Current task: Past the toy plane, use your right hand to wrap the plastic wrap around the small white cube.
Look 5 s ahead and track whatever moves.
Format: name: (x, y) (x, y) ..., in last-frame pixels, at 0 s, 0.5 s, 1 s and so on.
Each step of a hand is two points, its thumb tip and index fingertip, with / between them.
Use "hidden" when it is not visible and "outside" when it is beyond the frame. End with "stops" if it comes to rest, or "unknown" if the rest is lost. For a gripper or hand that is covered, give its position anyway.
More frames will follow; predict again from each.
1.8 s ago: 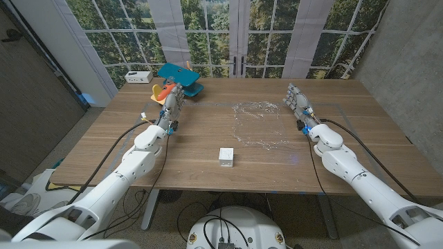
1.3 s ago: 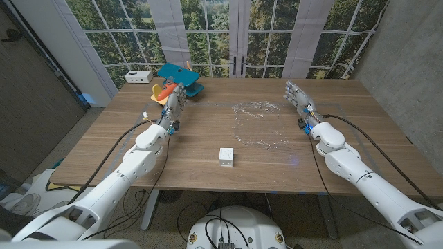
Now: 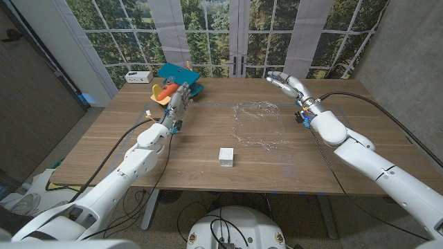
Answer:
right robot hand: (267, 78)/(268, 73) (259, 79)/(260, 71) (251, 83)/(251, 72) (242, 86)/(242, 74) (234, 90)/(233, 75) (229, 98)/(228, 83) (224, 106)/(223, 91) (221, 115)/(219, 100) (218, 123)/(216, 109) (217, 130)/(215, 115) (217, 137)/(215, 121)

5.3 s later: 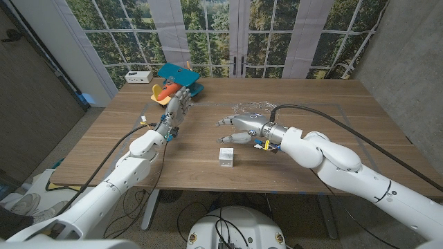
small white cube: (226, 157) (226, 157) (226, 157) (226, 157) (226, 157) (226, 157) (226, 156) (226, 155) (228, 145) (231, 133) (236, 121)
right robot hand: (217, 141)/(215, 124) (217, 147)/(215, 129) (218, 152)/(215, 132) (219, 157)/(216, 136) (221, 161)/(217, 140) (225, 162)/(220, 143) (227, 162)/(222, 144) (226, 160)/(223, 144) (227, 151)/(226, 135) (229, 140)/(230, 123) (236, 128)/(237, 111)

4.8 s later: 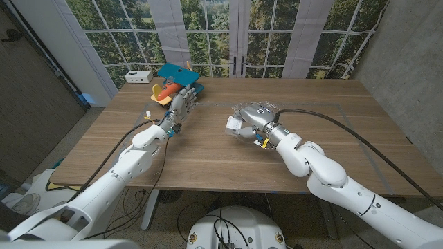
small white cube: (233, 125) (240, 115) (246, 106) (251, 101) (255, 102) (260, 107) (262, 110) (263, 114) (264, 116) stops
right robot hand: (233, 132)/(234, 115) (240, 121)/(241, 105) (246, 111)/(248, 96) (251, 105)/(254, 91) (255, 105)/(258, 93) (260, 109)/(263, 98) (263, 113)/(265, 102) (264, 116)/(266, 105) (265, 118)/(265, 107) stops

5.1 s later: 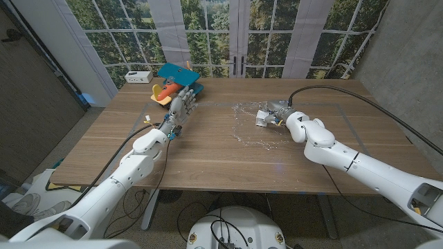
right robot hand: (264, 120)/(262, 107) (262, 121)/(262, 106) (258, 119)/(262, 105) (262, 108)/(265, 100) (267, 101)/(269, 94) (269, 101)/(271, 94) (272, 104)/(276, 97) (275, 106)/(278, 100) stops

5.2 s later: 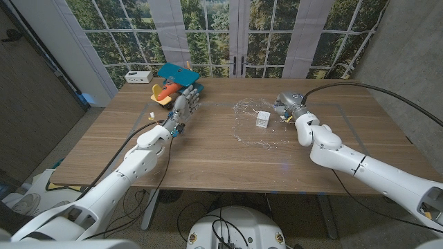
right robot hand: (275, 109)/(275, 103) (271, 114)/(271, 106) (269, 113)/(269, 107) (267, 120)/(265, 110) (261, 127)/(262, 109) (257, 130)/(260, 108) (256, 130)/(259, 108) (255, 130)/(258, 107) (255, 129)/(258, 108) stops

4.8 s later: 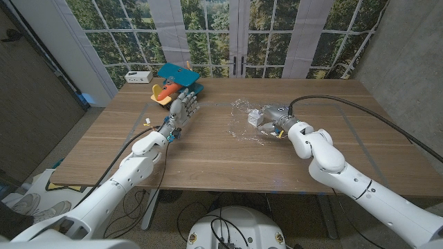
right robot hand: (258, 127)/(260, 109) (252, 123)/(252, 106) (244, 125)/(244, 111) (238, 127)/(239, 115) (235, 129)/(237, 117) (232, 130)/(235, 119) (230, 132)/(233, 121) (229, 133)/(231, 123) (230, 129)/(232, 121) (232, 125)/(233, 117) (239, 117)/(238, 107)

